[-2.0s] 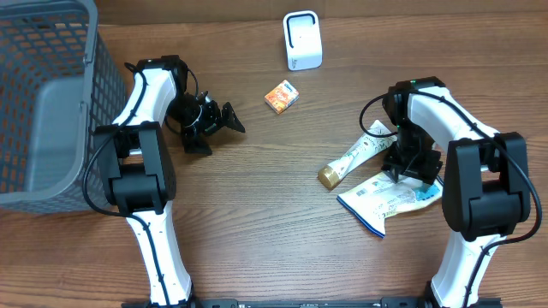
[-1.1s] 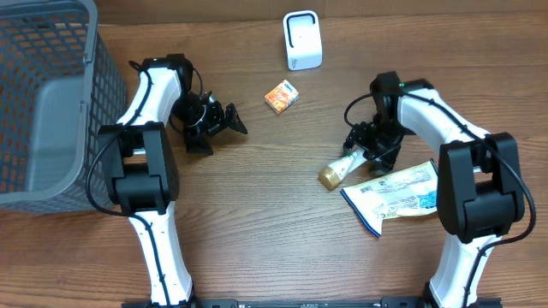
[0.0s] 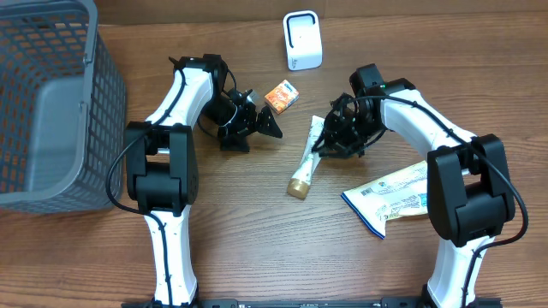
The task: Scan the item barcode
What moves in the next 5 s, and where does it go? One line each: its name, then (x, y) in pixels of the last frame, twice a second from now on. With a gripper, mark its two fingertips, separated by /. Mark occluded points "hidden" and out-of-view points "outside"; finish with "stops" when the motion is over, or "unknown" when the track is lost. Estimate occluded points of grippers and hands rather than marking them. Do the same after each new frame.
white tube with gold cap: (309, 157) (311, 157) (314, 158) (316, 159) (303, 149) (307, 134) (314, 132) (316, 136) (352, 129) (349, 142) (351, 141)
robot's left gripper: (250, 149)/(278, 136) (269, 144)/(282, 139) (296, 152)/(326, 145) (314, 159)/(314, 159) (302, 146)/(302, 146) (307, 132)/(307, 132) (314, 129)/(314, 129) (312, 130)/(312, 130) (274, 127)/(274, 126) (257, 127)/(259, 126) (254, 128)/(259, 126)
robot's right gripper: (314, 152)/(320, 155) (323, 158)/(331, 162) (355, 143)/(368, 150) (363, 142)/(375, 148) (343, 148)/(354, 154) (316, 141)/(322, 152) (309, 140)/(315, 153) (309, 148)/(312, 152) (358, 132)/(363, 133) (346, 155)/(356, 156) (348, 146)/(367, 148)

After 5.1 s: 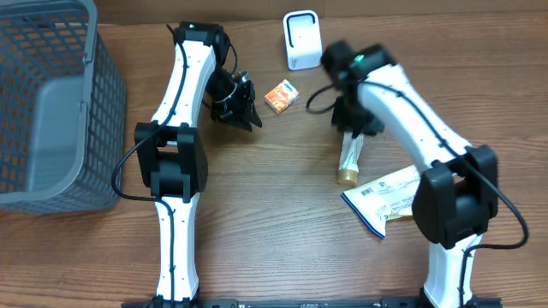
white tube with gold cap: (351, 141) (339, 140) (332, 139) (337, 141) (352, 146) (347, 149) (337, 152) (322, 154) (286, 154) stops
white snack pouch with blue edges: (396, 195) (396, 195) (396, 195) (398, 195) (406, 197) stops
robot's left gripper: (254, 128)/(259, 126) (253, 129)/(260, 126) (250, 132)/(267, 124) (262, 139)/(290, 131) (262, 139)/(290, 131) (264, 139)/(293, 131) (293, 137)/(305, 135) (336, 141)/(336, 141) (306, 148)/(307, 148) (278, 97)/(279, 97) (193, 102)/(226, 80)
robot's right gripper: (355, 131)/(368, 133) (349, 145)/(349, 146) (353, 135)/(354, 135) (326, 142)/(326, 142) (351, 136)/(351, 136) (353, 150)/(353, 150) (355, 146)/(355, 146) (381, 133)/(381, 133) (381, 133)/(381, 133) (327, 134)/(336, 137) (279, 154)/(305, 144)

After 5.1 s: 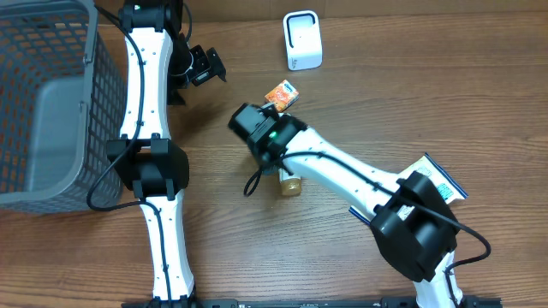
white tube with gold cap: (284, 153) (284, 153) (284, 133) (289, 74) (298, 33) (304, 38) (332, 24) (478, 73) (546, 127) (546, 134) (546, 133)
robot's right gripper: (273, 156)/(298, 144) (274, 161)/(295, 150) (293, 152)/(295, 152) (284, 65)/(286, 66) (281, 28)/(282, 30) (305, 38)/(306, 40) (322, 15)/(323, 17) (502, 78)/(503, 80) outside (535, 102)/(545, 127) (444, 93)/(458, 106)

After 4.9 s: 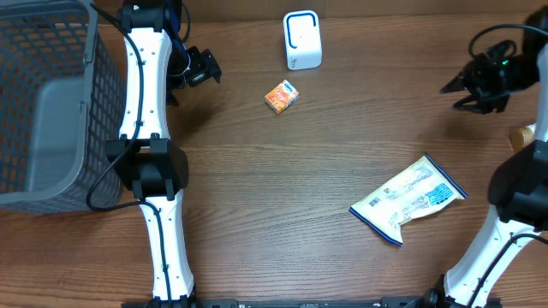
white snack pouch with blue edges: (408, 198) (408, 198) (408, 198) (411, 175) (418, 135) (393, 133) (360, 153) (348, 164) (362, 153) (395, 125) (396, 123)
robot's right gripper: (441, 92)/(453, 105) (437, 153)/(456, 171) (422, 189)/(444, 220) (430, 191)/(430, 191) (422, 122)/(422, 122) (393, 117)/(393, 117) (325, 131)/(364, 137) (342, 178)/(380, 178) (354, 177)/(378, 176) (390, 110)/(422, 115) (391, 129)/(415, 127)

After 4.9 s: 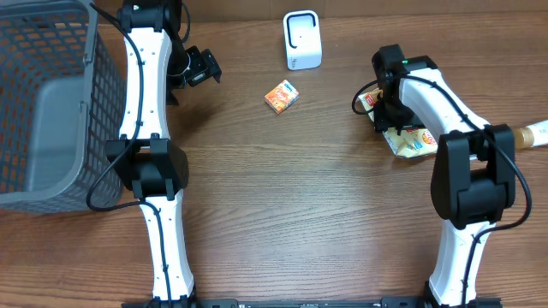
white snack pouch with blue edges: (397, 125) (391, 116) (334, 36) (310, 66) (289, 103) (289, 108) (289, 108) (293, 89) (317, 34) (396, 53) (475, 72)
small orange packet: (282, 97) (282, 97) (282, 97) (277, 118) (273, 138) (271, 141) (270, 142) (267, 145) stops
robot's right gripper: (389, 129)/(418, 126) (391, 118)/(391, 118) (339, 29)/(339, 29) (306, 9)/(306, 9) (324, 0)/(324, 0) (289, 88)/(311, 77) (275, 124)/(296, 108) (293, 106)/(293, 106) outside (304, 21)/(304, 21) outside

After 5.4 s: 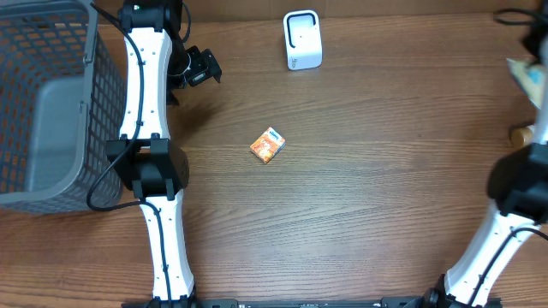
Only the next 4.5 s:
white snack pouch with blue edges: (538, 87) (546, 137) (546, 150) stops
robot's right gripper: outside outside (520, 55)/(545, 91) (297, 102)/(328, 108) (249, 140)/(280, 129) (268, 167)/(299, 160) (266, 116)/(266, 116) (289, 160)/(290, 160) (264, 143)/(287, 138) (269, 157)/(270, 157)

